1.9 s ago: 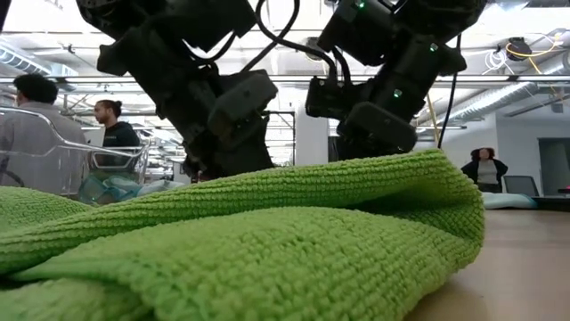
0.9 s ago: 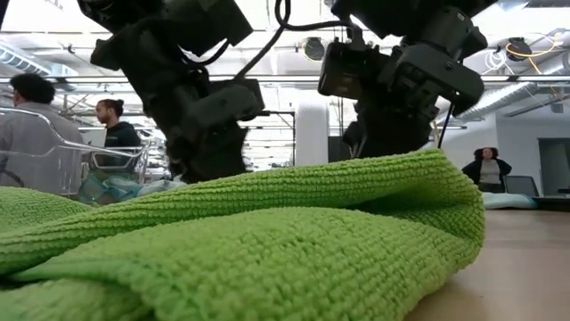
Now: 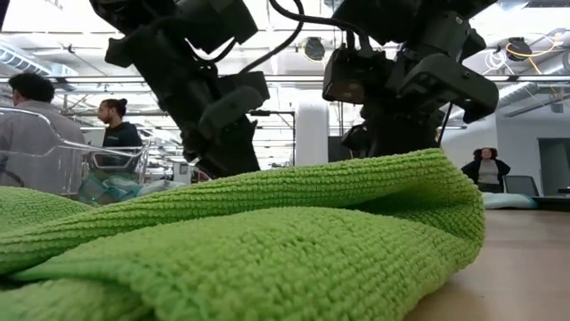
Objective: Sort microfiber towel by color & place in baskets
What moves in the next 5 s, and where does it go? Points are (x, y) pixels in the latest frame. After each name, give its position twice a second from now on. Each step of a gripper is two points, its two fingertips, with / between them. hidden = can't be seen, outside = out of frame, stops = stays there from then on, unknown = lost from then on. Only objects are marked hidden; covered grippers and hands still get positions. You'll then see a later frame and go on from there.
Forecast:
robot's left gripper: (256, 192)/(267, 190) (263, 187)/(274, 183) (269, 185)/(269, 185) (289, 224)/(289, 224) (274, 206)/(274, 206) (266, 208)/(266, 208) (265, 208)/(266, 208) (271, 205)/(271, 205) (269, 203)/(270, 203) (263, 114)/(264, 113) (266, 166)/(267, 165)
robot's right gripper: (358, 210)/(358, 210) (359, 211)/(359, 211) (359, 211)/(359, 211) (359, 211)/(359, 211) (361, 212)/(361, 212) (355, 206)/(355, 206) (320, 179)/(320, 179) (267, 179)/(267, 179) (268, 214)/(270, 218) (294, 170)/(293, 176) (323, 188)/(315, 189)

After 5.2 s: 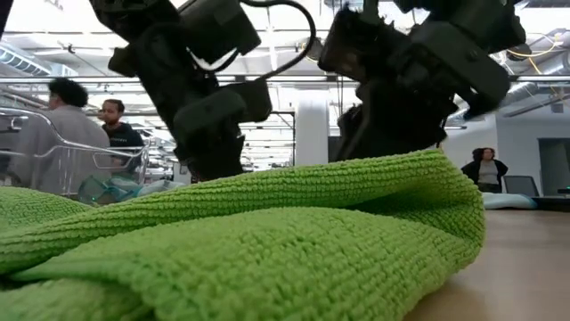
robot's left gripper: (249, 217)/(250, 216) (228, 214)/(228, 214) (248, 169)/(249, 168) (269, 179)/(270, 179) (265, 195)/(266, 194) (264, 196)/(265, 195) (271, 161)/(272, 159) (258, 50)/(259, 47) (262, 54)/(263, 52) (254, 68)/(255, 66) (255, 74)/(256, 72)
robot's right gripper: (332, 200)/(324, 199) (379, 236)/(365, 230) (363, 172)/(350, 173) (378, 207)/(367, 204) (372, 201)/(359, 203) (389, 221)/(375, 221) (412, 252)/(401, 246) (450, 200)/(435, 197) (394, 182)/(398, 179) (392, 219)/(391, 217) (401, 224)/(393, 220)

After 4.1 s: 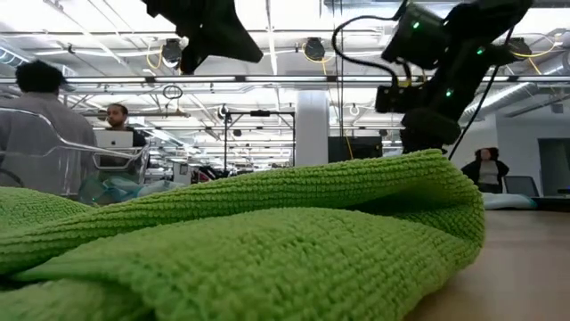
lime green microfiber towel: (249, 243) (249, 243) (249, 243) (249, 243) (249, 243) (249, 243) (249, 243) (249, 243) (254, 242) (261, 241) (265, 241)
pale grey-green towel: hidden hidden hidden (423, 203) hidden (457, 200) (466, 202) (452, 210) (453, 213) (473, 211) (491, 210)
teal towel: hidden hidden hidden hidden hidden (459, 223) (469, 230) hidden hidden hidden (513, 232)
robot's left gripper: (261, 58)/(262, 56) (254, 69)/(255, 67) (255, 75)/(256, 73) (255, 76)/(256, 75) (255, 76)/(256, 75) (255, 76)/(256, 75) (257, 64)/(258, 62) (252, 51)/(252, 49) (254, 49)/(254, 47) (256, 45)/(257, 43) (256, 45)/(257, 42)
robot's right gripper: (391, 190)/(391, 186) (392, 220)/(392, 218) (401, 224)/(395, 221) (401, 224)/(400, 223) (398, 216)/(398, 216) (421, 216)/(422, 216) (440, 214)/(440, 214) (387, 230)/(387, 230) (367, 232)/(370, 233) (421, 234)/(421, 234) (419, 208)/(419, 208)

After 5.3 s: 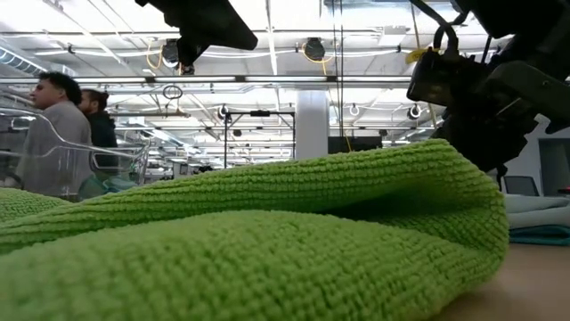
pale grey-green towel: (499, 210) (499, 210) (496, 209) (492, 207) (492, 204) (505, 198) (518, 192) (525, 189) hidden hidden hidden
teal towel: (521, 235) (521, 235) hidden hidden hidden hidden hidden hidden (563, 227) hidden hidden
robot's left gripper: (256, 45)/(257, 43) (256, 45)/(257, 43) (256, 45)/(257, 43) (256, 45)/(257, 43) (256, 45)/(257, 43) (258, 42)/(258, 40) (266, 21)/(267, 18) (260, 8)/(261, 4) (263, 16)/(263, 13) (258, 18)/(259, 15) (259, 20)/(260, 16)
robot's right gripper: (418, 205)/(418, 205) (419, 205)/(418, 205) (417, 211)/(417, 211) (445, 228)/(445, 228) (458, 217)/(458, 217) (461, 183)/(461, 183) (466, 157)/(466, 158) (565, 108)/(566, 108) outside outside outside

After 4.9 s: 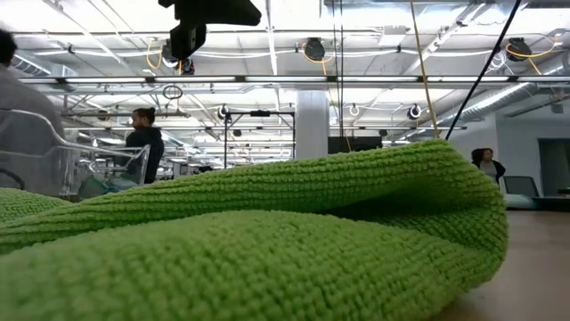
robot's left gripper: (259, 20)/(260, 16) (260, 21)/(261, 18) (260, 22)/(261, 18) (257, 18)/(258, 14) (256, 34)/(262, 14) (244, 59)/(252, 36) (239, 79)/(249, 59) (244, 83)/(254, 63) (244, 80)/(253, 58) (229, 126)/(226, 113) (283, 174)/(293, 172)
robot's right gripper: outside outside outside outside (460, 37)/(475, 59) (410, 127)/(422, 126) (418, 198)/(429, 191) (403, 210)/(411, 209) (413, 215)/(412, 216) (397, 175)/(390, 179) (413, 181)/(404, 181)

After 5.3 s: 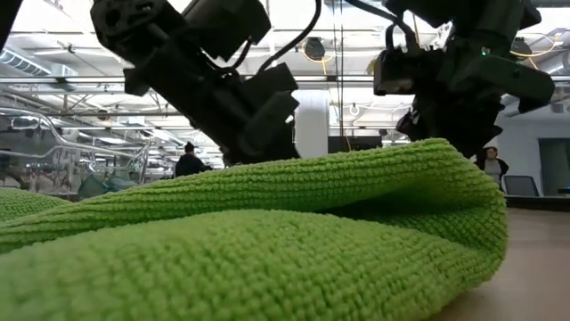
light blue towel: hidden hidden hidden (459, 210) (468, 210) (480, 209) (490, 209) stops
robot's left gripper: (306, 186)/(318, 185) (311, 214)/(326, 213) (324, 214)/(327, 214) (324, 215)/(325, 215) (322, 218)/(323, 218) (319, 201)/(323, 200) (313, 113)/(322, 106) (399, 150)/(413, 142) (379, 216)/(393, 218) (391, 130)/(406, 122) (361, 194)/(371, 194)
robot's right gripper: (419, 199)/(412, 198) (418, 198)/(412, 198) (397, 193)/(393, 191) (412, 220)/(408, 219) (471, 239)/(459, 238) (443, 201)/(434, 202) (403, 175)/(403, 176) (406, 203)/(407, 206) (394, 200)/(397, 200) (378, 167)/(380, 170) (439, 219)/(436, 219)

